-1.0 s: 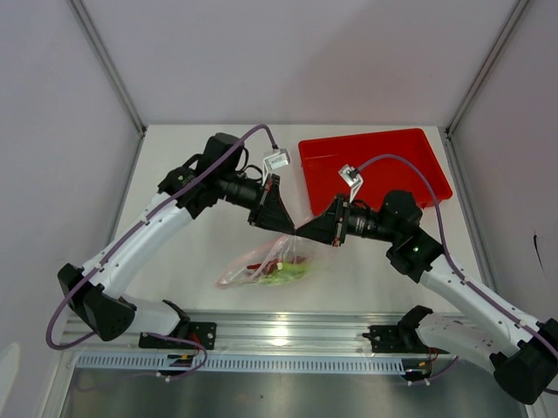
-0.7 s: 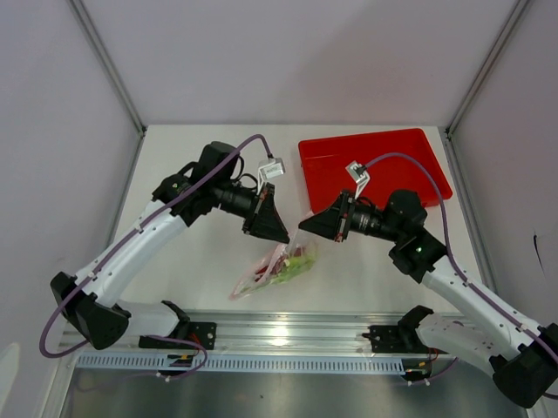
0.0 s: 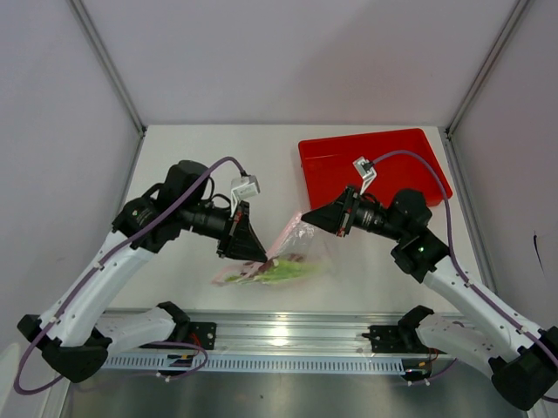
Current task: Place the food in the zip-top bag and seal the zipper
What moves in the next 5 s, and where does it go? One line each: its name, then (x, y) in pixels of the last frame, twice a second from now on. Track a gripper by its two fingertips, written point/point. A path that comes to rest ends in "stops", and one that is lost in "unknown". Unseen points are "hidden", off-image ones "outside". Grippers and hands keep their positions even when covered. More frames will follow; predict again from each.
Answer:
clear zip-top bag: (281, 258) (278, 267) (280, 267) (279, 268) (280, 265) (288, 251) (288, 246) (283, 245) (254, 239) (250, 230) (248, 222)
green celery stalk: (279, 273) (276, 279) (279, 278) (279, 278) (280, 274) (288, 254) (289, 250) (283, 247) (260, 238) (259, 230) (258, 223)
red toy lobster: (264, 268) (264, 271) (268, 267) (268, 267) (269, 265) (273, 253) (270, 251) (263, 250) (237, 250) (233, 239) (230, 232)
orange food piece: hidden hidden hidden hidden hidden (284, 275) (284, 272) (277, 271) (248, 273) (247, 264) (245, 253)
purple grapes: (293, 259) (288, 268) (289, 265) (289, 265) (288, 260) (283, 236) (279, 231) (273, 227) (247, 211) (244, 193) (239, 193)
robot's left gripper: (267, 258)/(267, 259) (267, 258)/(267, 259) (270, 254)/(270, 255) (272, 256)/(272, 256) (272, 251)/(272, 251) (271, 231)/(271, 232) (242, 227)/(243, 228) (229, 227)/(230, 227) (218, 207)/(226, 211) (181, 165)/(219, 172) (187, 170)/(223, 179)
robot's right gripper: (303, 215)/(303, 215) (300, 213)/(306, 206) (296, 241)/(298, 229) (289, 251)/(289, 247) (288, 240)/(288, 240) (310, 222)/(310, 222) (313, 218)/(313, 218) (308, 217)/(308, 217) (281, 200)/(281, 200) (261, 180)/(261, 180) (255, 167)/(269, 166)

